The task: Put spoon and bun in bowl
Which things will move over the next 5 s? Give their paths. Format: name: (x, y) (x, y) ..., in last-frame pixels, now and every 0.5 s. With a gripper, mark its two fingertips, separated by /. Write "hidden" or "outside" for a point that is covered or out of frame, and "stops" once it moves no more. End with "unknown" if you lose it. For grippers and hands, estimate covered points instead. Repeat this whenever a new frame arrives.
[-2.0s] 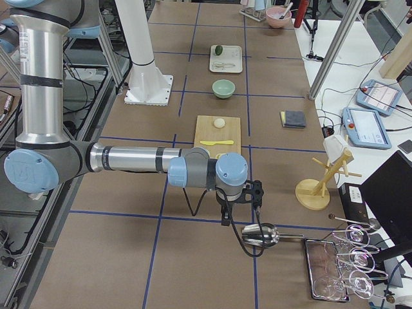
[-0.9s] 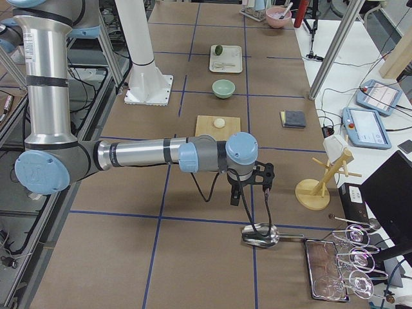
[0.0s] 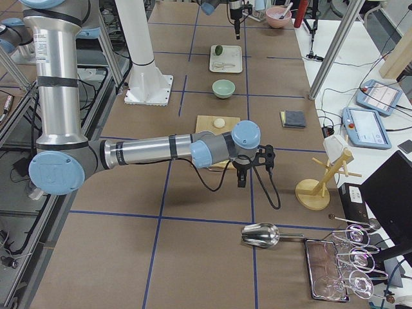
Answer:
left gripper: (241, 187)/(242, 184) (242, 166)/(243, 163) (237, 146)/(237, 142) (236, 140)/(236, 137) (236, 139)/(236, 136) (236, 138)/(236, 134) (234, 135)/(234, 131) (228, 131)/(229, 127) (222, 128)/(223, 125) (220, 129)/(220, 125) (218, 128)/(219, 124)
right gripper: (238, 39)/(238, 37) (233, 54)/(233, 52) (230, 65)/(230, 63) (229, 66)/(229, 64) (228, 67)/(228, 64) (227, 67)/(227, 65) (230, 60)/(230, 59) (232, 59)/(232, 57) (234, 61)/(234, 59) (235, 63)/(235, 61) (235, 66)/(235, 64)

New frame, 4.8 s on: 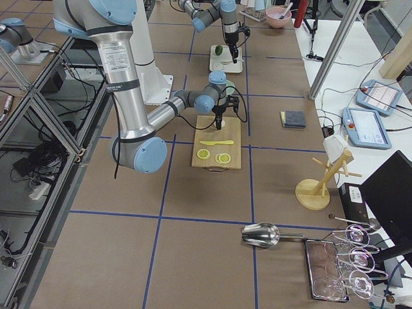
white bun: (220, 123) (220, 121) (220, 118) (220, 115) (221, 106) (222, 98) (223, 91) (224, 85) (224, 86) (223, 89) (222, 92)
white spoon: (225, 63) hidden hidden hidden hidden (229, 86) stops
left gripper: (218, 129)/(219, 126) (218, 125)/(219, 122) (219, 121)/(219, 118) (219, 117)/(220, 113) (220, 108)/(221, 105) (221, 99)/(222, 96) (222, 93)/(223, 90) (223, 87)/(223, 84) (224, 86)/(225, 82) (226, 86)/(226, 83) (228, 87)/(228, 84)
right gripper: (235, 64)/(235, 62) (235, 69)/(235, 67) (235, 75)/(235, 73) (236, 79)/(236, 77) (239, 71)/(239, 69) (243, 62)/(243, 60) (247, 47)/(247, 45) (251, 32)/(251, 30) outside outside outside

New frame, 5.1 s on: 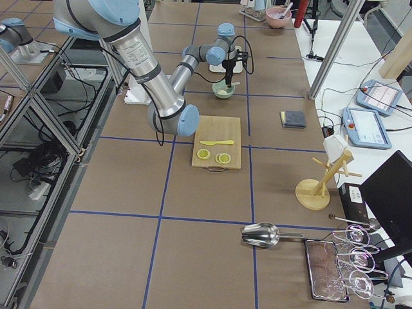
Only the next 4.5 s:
left gripper: (229, 88)/(229, 84) (235, 117)/(236, 114) (242, 146)/(244, 143) (247, 176)/(250, 173) (242, 206)/(245, 202) (239, 227)/(241, 222) stops

